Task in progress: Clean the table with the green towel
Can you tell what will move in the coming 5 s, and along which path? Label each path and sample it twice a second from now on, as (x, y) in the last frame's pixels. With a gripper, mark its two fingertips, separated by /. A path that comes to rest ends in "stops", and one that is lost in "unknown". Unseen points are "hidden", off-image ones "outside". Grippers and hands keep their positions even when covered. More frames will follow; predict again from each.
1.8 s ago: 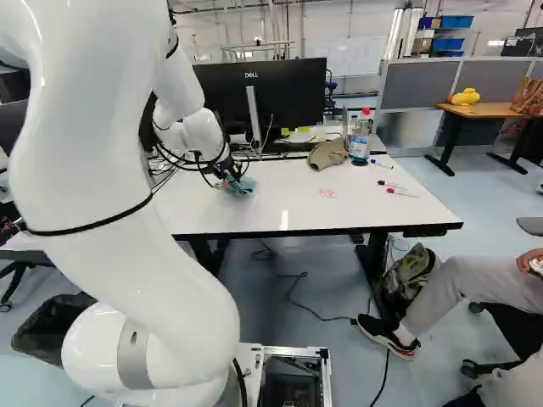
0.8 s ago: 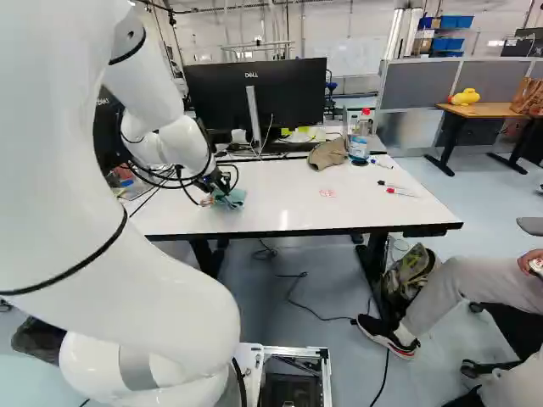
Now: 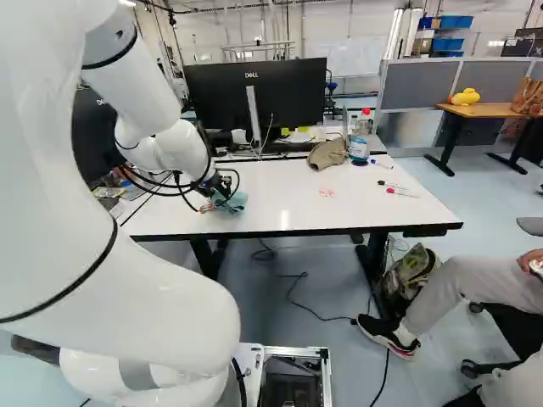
green towel: (230, 202) (235, 193) (247, 184) (259, 176) (272, 171) (285, 170) (298, 170) (312, 171) (326, 171) (330, 171) (331, 179)
robot's right gripper: (225, 201)/(231, 200) (231, 191)/(237, 191) (242, 177)/(248, 177) (256, 171)/(261, 171) (269, 169)/(275, 169) (283, 168)/(288, 169) (296, 168)/(302, 169) (310, 168)/(315, 169) (323, 168)/(329, 169) (329, 168)/(334, 169) (328, 176)/(333, 177)

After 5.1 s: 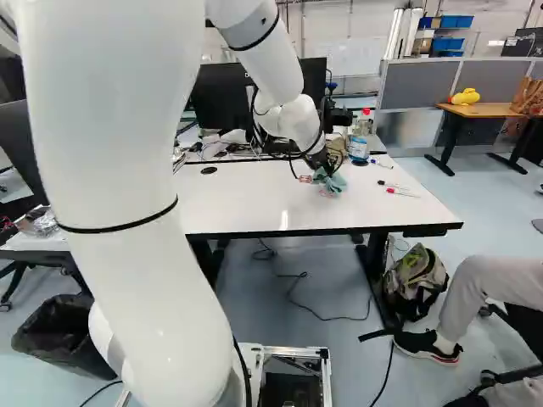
green towel: (331, 181) (331, 188) (331, 190) (330, 193) (329, 194) (333, 194) (339, 191) (335, 186) (325, 185) (321, 190) (327, 194)
robot's right gripper: (328, 177)/(333, 179) (327, 186)/(332, 187) (327, 188)/(332, 189) (325, 193)/(330, 194) (324, 195)/(329, 196) (330, 195)/(335, 197) (336, 191)/(341, 193) (330, 185)/(335, 186) (319, 185)/(324, 186) (316, 191)/(321, 192) (324, 196)/(329, 197)

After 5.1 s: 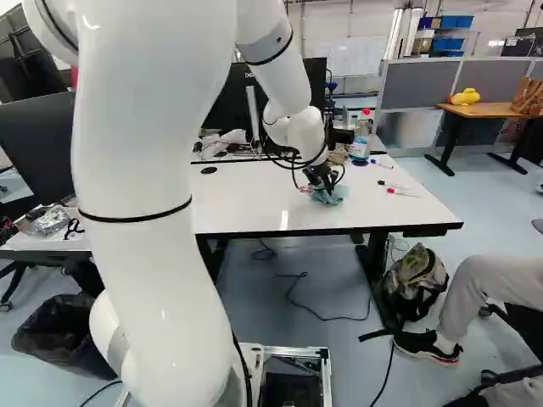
green towel: (329, 194) (337, 191) (336, 184) (327, 184) (319, 188) (320, 192) (324, 192) (320, 190) (306, 187) (296, 193) (293, 195)
robot's right gripper: (326, 195)/(332, 197) (337, 191)/(342, 193) (333, 185)/(338, 186) (322, 184)/(327, 185) (314, 189)/(319, 190) (318, 194)/(323, 195) (324, 193)/(329, 195) (317, 187)/(322, 188) (304, 185)/(310, 186) (294, 191)/(300, 192) (290, 193)/(296, 194)

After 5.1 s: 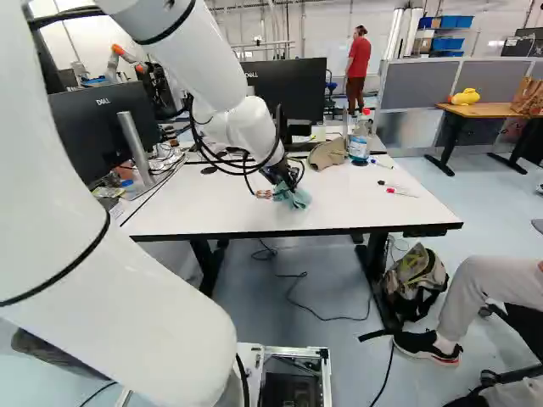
green towel: (292, 196) (294, 181) (299, 173) (305, 167) (310, 168) (311, 176) (311, 182) (311, 185) (311, 186) (311, 187) (314, 190)
robot's right gripper: (290, 193)/(296, 194) (293, 180)/(298, 180) (297, 170)/(303, 170) (305, 164)/(310, 165) (310, 166)/(315, 166) (310, 174)/(315, 175) (309, 182)/(315, 183) (309, 184)/(314, 185) (308, 188)/(313, 189) (308, 188)/(313, 189) (310, 193)/(315, 194)

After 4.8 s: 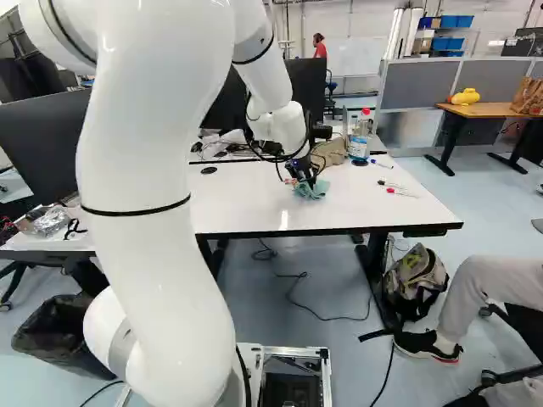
green towel: (311, 189) (318, 191) (330, 191) (337, 186) (335, 181) (327, 183) (322, 188) (319, 194) (326, 195) (326, 190) (318, 185)
robot's right gripper: (308, 190)/(314, 191) (317, 193)/(322, 194) (330, 192)/(335, 193) (337, 186)/(342, 188) (332, 181)/(337, 182) (323, 183)/(328, 184) (316, 189)/(322, 191) (315, 196)/(320, 198) (324, 196)/(330, 198) (322, 190)/(327, 191) (313, 186)/(318, 187)

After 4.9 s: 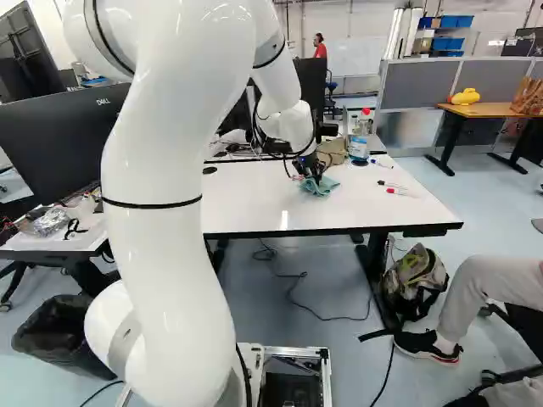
green towel: (320, 186) (313, 183) (306, 180) (297, 185) (293, 188) (296, 183) (304, 172) (314, 168) (319, 172) (319, 178) (320, 182)
robot's right gripper: (314, 186)/(320, 187) (313, 182)/(318, 183) (304, 177)/(309, 178) (293, 182)/(299, 183) (291, 186)/(296, 187) (293, 179)/(299, 180) (302, 168)/(308, 169) (314, 164)/(319, 165) (317, 170)/(323, 171) (318, 178)/(323, 179) (318, 184)/(323, 185)

